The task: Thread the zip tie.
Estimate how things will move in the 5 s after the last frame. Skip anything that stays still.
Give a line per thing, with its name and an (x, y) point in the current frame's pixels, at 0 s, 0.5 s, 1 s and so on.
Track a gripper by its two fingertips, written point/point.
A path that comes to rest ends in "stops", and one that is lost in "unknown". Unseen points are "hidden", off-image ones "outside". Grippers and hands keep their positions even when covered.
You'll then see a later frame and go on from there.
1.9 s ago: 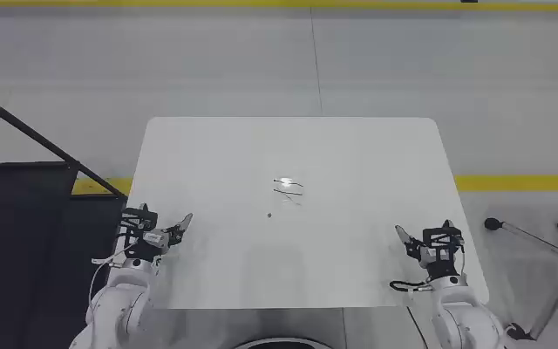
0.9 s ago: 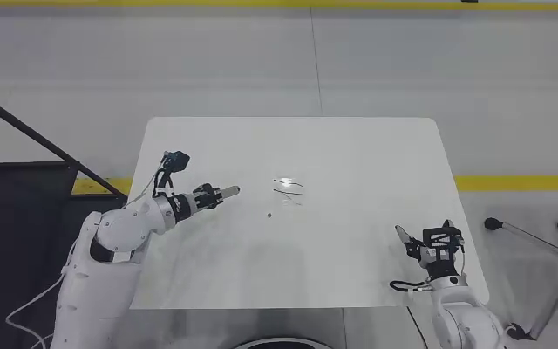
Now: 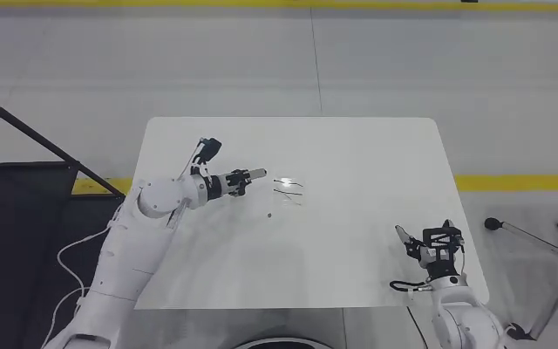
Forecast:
robot's left gripper: (241, 185)/(266, 170) (263, 179)/(279, 172) (269, 179)/(283, 173) (271, 179)/(282, 175) (275, 177)/(278, 176) (270, 178)/(281, 173) (271, 179)/(284, 174) (274, 184)/(286, 180) stops

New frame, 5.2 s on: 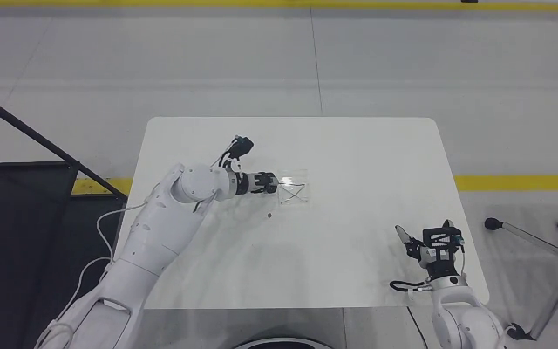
black zip tie: (291, 184) (286, 178) (290, 165) (290, 165) (298, 170) (307, 176) (316, 181) (318, 182) (319, 183) (325, 188) (331, 193)
robot's left gripper: (276, 182)/(281, 180) (276, 175)/(276, 175) (276, 165)/(276, 165) (276, 165)/(276, 165) (288, 171)/(288, 171) (292, 174)/(292, 174) (300, 183)/(300, 183) (302, 181)/(302, 182) (307, 184)/(307, 185) (314, 190)/(314, 191) (319, 196)/(319, 196)
robot's right gripper: (394, 228)/(449, 222) (394, 228)/(449, 222) (391, 214)/(446, 208) (391, 208)/(446, 202) (369, 194)/(409, 192) (361, 191)/(389, 190) (350, 197)/(357, 200) (344, 194)/(347, 198) (345, 189)/(343, 201) (361, 177)/(345, 201) (360, 171)/(341, 203)

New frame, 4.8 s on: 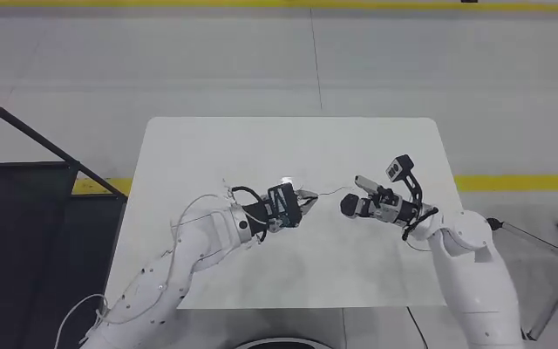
black zip tie: (330, 193) (331, 194) (332, 196) (335, 194) (340, 191) (345, 187) (347, 183) (348, 178) (349, 171) (345, 164) (341, 165)
robot's left gripper: (318, 195)/(318, 195) (318, 196)/(318, 196) (320, 197)/(320, 198) (320, 195)/(320, 196) (299, 163)/(320, 217) (288, 162)/(315, 218) (287, 167)/(312, 216) (308, 169)/(322, 202) (313, 172)/(330, 203) (325, 166)/(336, 178) (334, 162)/(341, 167)
robot's right gripper: (358, 177)/(342, 203) (349, 178)/(337, 199) (342, 184)/(338, 192) (341, 189)/(340, 189) (347, 181)/(347, 181) (356, 182)/(356, 182) (356, 180)/(356, 180) (363, 175)/(363, 175) (361, 174)/(361, 174) (359, 165)/(359, 165) (354, 167)/(354, 167)

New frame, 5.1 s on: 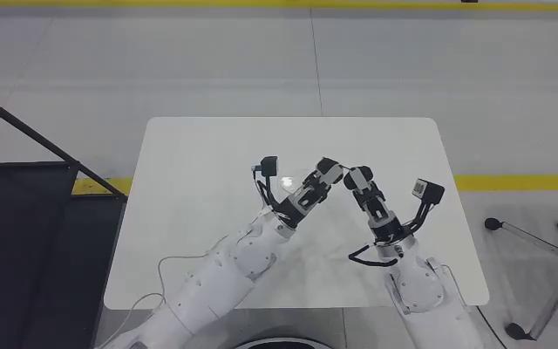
black zip tie: (340, 166) (337, 167) (337, 167) (336, 168) (336, 168) (336, 168) (324, 164) (272, 153) (199, 165) stops
robot's left gripper: (335, 162)/(341, 167) (339, 163)/(342, 166) (339, 165)/(339, 166) (338, 165)/(339, 166) (337, 165)/(338, 166) (336, 165)/(336, 165) (328, 160)/(329, 160) (266, 148)/(266, 148) (192, 162)/(193, 162) (187, 167)/(187, 167) (188, 165)/(188, 165)
robot's right gripper: (353, 167)/(353, 167) (351, 168)/(351, 168) (349, 170)/(349, 169) (350, 170)/(350, 170) (349, 171)/(349, 171) (349, 171)/(349, 170) (362, 175)/(363, 169) (362, 181)/(365, 171) (290, 199)/(320, 166) (277, 196)/(312, 162) (268, 197)/(292, 148)

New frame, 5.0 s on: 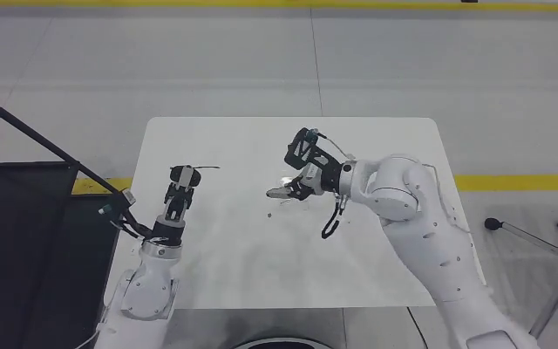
robot's right gripper: (268, 197)/(292, 148) (272, 192)/(295, 147) (281, 195)/(293, 146) (282, 198)/(292, 151) (287, 188)/(288, 169) (290, 195)/(290, 179) (292, 199)/(291, 185) (291, 200)/(291, 189) (292, 203)/(291, 192) (293, 200)/(293, 196) (294, 196)/(294, 196)

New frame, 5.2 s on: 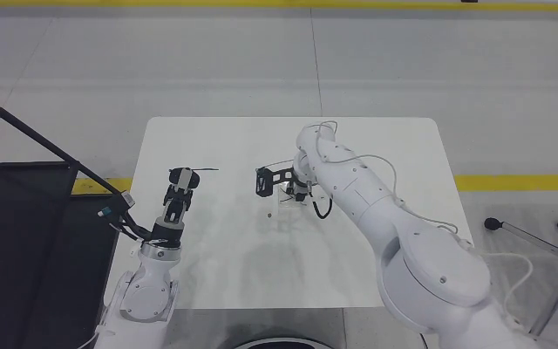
black zip tie: (294, 197) (294, 198) (294, 196) (294, 194) (292, 185) (291, 181) (291, 179) (291, 177) (291, 182) (291, 188) (290, 195)
robot's right gripper: (293, 199)/(293, 193) (293, 200)/(293, 195) (294, 200)/(294, 199) (293, 194)/(293, 194) (292, 187)/(292, 187) (292, 176)/(292, 176) (294, 172)/(294, 172) (293, 174)/(293, 173) (283, 188)/(283, 187) (289, 196)/(289, 196) (289, 194)/(289, 194)

